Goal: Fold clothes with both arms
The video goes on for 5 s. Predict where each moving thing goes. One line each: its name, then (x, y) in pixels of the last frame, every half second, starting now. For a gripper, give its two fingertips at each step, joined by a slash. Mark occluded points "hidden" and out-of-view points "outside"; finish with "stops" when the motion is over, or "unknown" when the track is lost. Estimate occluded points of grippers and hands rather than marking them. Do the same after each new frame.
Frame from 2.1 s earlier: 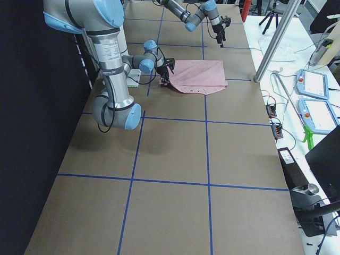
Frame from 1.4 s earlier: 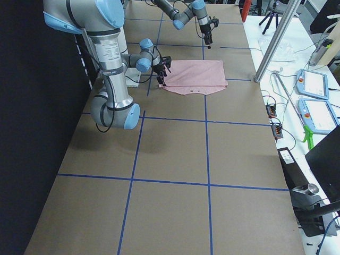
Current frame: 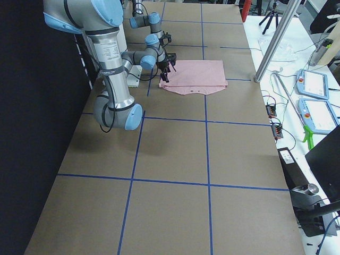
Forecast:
robot's right gripper: (169, 73)/(168, 82) (169, 73)/(168, 82) (169, 73)/(168, 82) (169, 73)/(168, 82) (169, 73)/(168, 82) (169, 73)/(168, 82) (169, 73)/(168, 83) (169, 75)/(167, 84) (167, 83)/(165, 88) (165, 83)/(163, 89) (164, 84)/(163, 89)

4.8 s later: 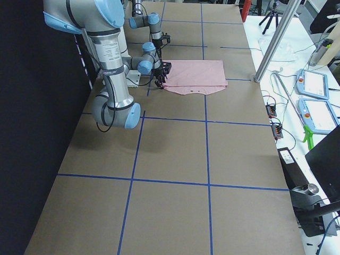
pink shirt: (194, 76) (194, 76) (193, 76) (190, 74) (186, 73) (185, 74) (184, 74) (187, 75) stops
robot's left gripper: (161, 62)/(161, 62) (161, 62)/(161, 62) (161, 62)/(161, 62) (159, 58)/(159, 58) (153, 45)/(153, 45) (155, 41)/(155, 41) (175, 47)/(175, 47) (193, 48)/(193, 49) (206, 46)/(205, 51) (206, 32)/(203, 38) (208, 1)/(202, 7)
robot's right gripper: (164, 84)/(163, 89) (164, 86)/(163, 88) (164, 86)/(164, 86) (165, 81)/(164, 81) (160, 69)/(160, 69) (160, 67)/(160, 67) (180, 71)/(180, 71) (198, 73)/(197, 73) (214, 73)/(213, 80) (220, 77)/(220, 86) (221, 102)/(226, 113)

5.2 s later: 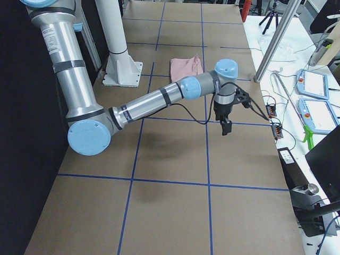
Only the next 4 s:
robot's right gripper: (217, 121)/(223, 135) (194, 167)/(195, 186) (180, 175)/(178, 194) stops

